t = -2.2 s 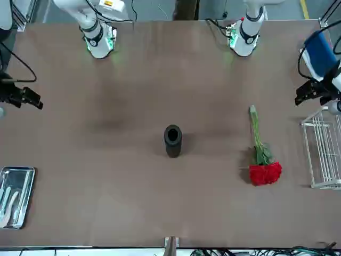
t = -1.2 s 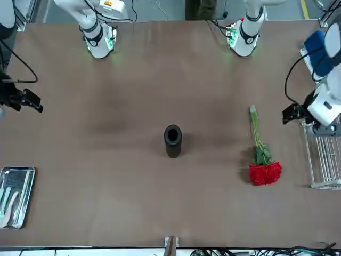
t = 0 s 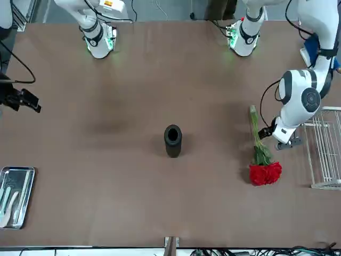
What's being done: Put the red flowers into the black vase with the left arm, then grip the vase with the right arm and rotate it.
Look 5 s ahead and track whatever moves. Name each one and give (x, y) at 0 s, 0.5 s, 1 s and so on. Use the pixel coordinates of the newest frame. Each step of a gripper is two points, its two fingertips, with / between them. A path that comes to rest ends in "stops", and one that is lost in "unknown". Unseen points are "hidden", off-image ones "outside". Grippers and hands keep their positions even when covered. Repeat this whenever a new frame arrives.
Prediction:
red rose bouquet: (263, 156) (263, 156) (264, 156) (269, 157) (277, 159) (286, 164) (285, 158) (284, 151) (251, 133) (217, 114) (197, 112)
right gripper: (261, 139)/(259, 133) (258, 142)/(253, 136) (260, 142)/(253, 139) (262, 141)/(258, 141) (265, 140)/(261, 141) (268, 145)/(264, 148) (257, 143)/(253, 147) (247, 142)/(242, 146) (221, 133)/(217, 136) (196, 124)/(192, 126) (182, 122)/(178, 124)

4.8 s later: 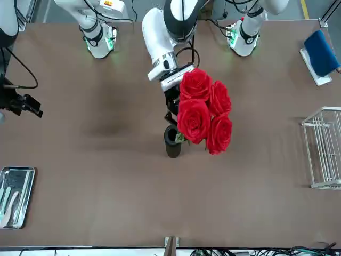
red rose bouquet: (201, 113) (191, 111) (188, 109) (186, 103) (183, 101) (181, 107) (178, 114) (177, 116) (174, 119) (172, 124) (174, 122)
left gripper: (42, 117)/(40, 111) (45, 116)/(43, 110) (44, 110)/(43, 104) (43, 106)/(42, 100) (43, 106)/(42, 100) (45, 106)/(43, 100) (45, 108)/(44, 102) stops
right gripper: (185, 123)/(180, 125) (179, 121)/(174, 123) (178, 119)/(173, 121) (177, 116)/(172, 119) (176, 116)/(172, 118) (176, 121)/(171, 123) (174, 125)/(169, 127) (173, 126)/(168, 128) (175, 126)/(166, 129) stops

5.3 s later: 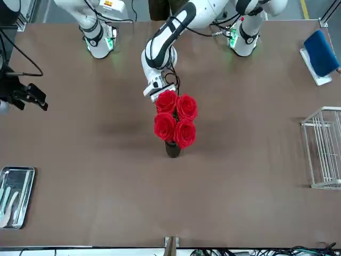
red rose bouquet: (175, 121) (174, 119) (173, 116) (170, 119) (168, 128) stops
left gripper: (46, 110)/(45, 104) (47, 111)/(45, 104) (47, 111)/(46, 105) (48, 112)/(46, 105) (48, 112)/(47, 106) (49, 112)/(47, 106) (49, 112)/(48, 106) (51, 115)/(50, 109) (53, 118)/(52, 112) (55, 119)/(54, 113) (74, 130)/(73, 124)
right gripper: (177, 126)/(164, 130) (176, 126)/(164, 129) (176, 125)/(163, 129) (174, 124)/(162, 127) (174, 123)/(162, 127) (172, 120)/(160, 124) (169, 113)/(156, 116) (166, 97)/(153, 102) (172, 80)/(159, 86) (201, 91)/(188, 100) (243, 97)/(231, 109)

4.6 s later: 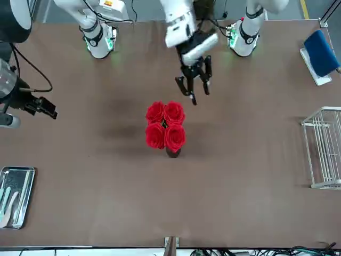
red rose bouquet: (166, 127) (166, 127) (166, 127) (166, 127) (168, 127) (171, 126) (173, 124) (176, 123) (179, 122) stops
left gripper: (55, 119)/(54, 113) (78, 132)/(77, 127) (111, 144)/(110, 139) (144, 146)/(144, 139) (155, 143)/(154, 135) (160, 141)/(158, 131) (165, 138)/(163, 128) (170, 137)/(167, 126) (173, 137)/(171, 126) stops
right gripper: (208, 94)/(195, 105) (251, 98)/(240, 110) (289, 104)/(279, 114) (296, 112)/(295, 102) (292, 105)/(291, 95) (286, 97)/(287, 87) (291, 96)/(293, 87) (294, 97)/(296, 87) stops

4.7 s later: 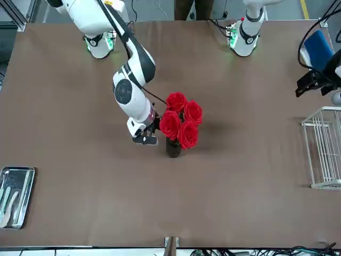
red rose bouquet: (181, 122) (180, 122) (180, 122) (179, 123) (180, 122) (179, 124) (178, 126) (179, 126) (177, 125) (174, 124) (173, 117)
black vase: (174, 141) (173, 141) (173, 142) (172, 142) (173, 142) (172, 142) (173, 141) (174, 140) (174, 139) (175, 137) (172, 133)
left gripper: (175, 138)/(173, 127) (174, 139)/(172, 128) (174, 140)/(171, 128) (173, 140)/(171, 128) (175, 140)/(171, 128) (174, 141)/(170, 129) (175, 140)/(170, 129) (176, 139)/(170, 128) (176, 137)/(170, 127) (177, 135)/(170, 125) (176, 130)/(166, 122)

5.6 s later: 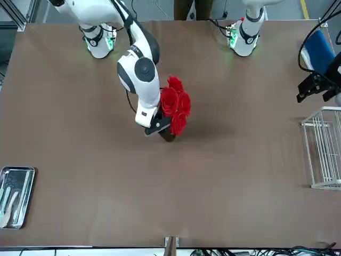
red rose bouquet: (173, 108) (172, 103) (172, 101) (172, 103) (171, 105) (169, 107) (167, 109) (165, 111) (162, 114) (161, 116) (160, 117)
black vase: (167, 126) (164, 131) (163, 135) (162, 138) (160, 140) (159, 140) stops
left gripper: (173, 124)/(161, 118) (171, 128)/(157, 124) (170, 131)/(155, 128) (170, 133)/(155, 130) (168, 135)/(153, 132) (167, 136)/(151, 132) (166, 136)/(149, 132) (165, 136)/(146, 131) (162, 137)/(143, 132) (159, 138)/(140, 133) (157, 139)/(139, 133)

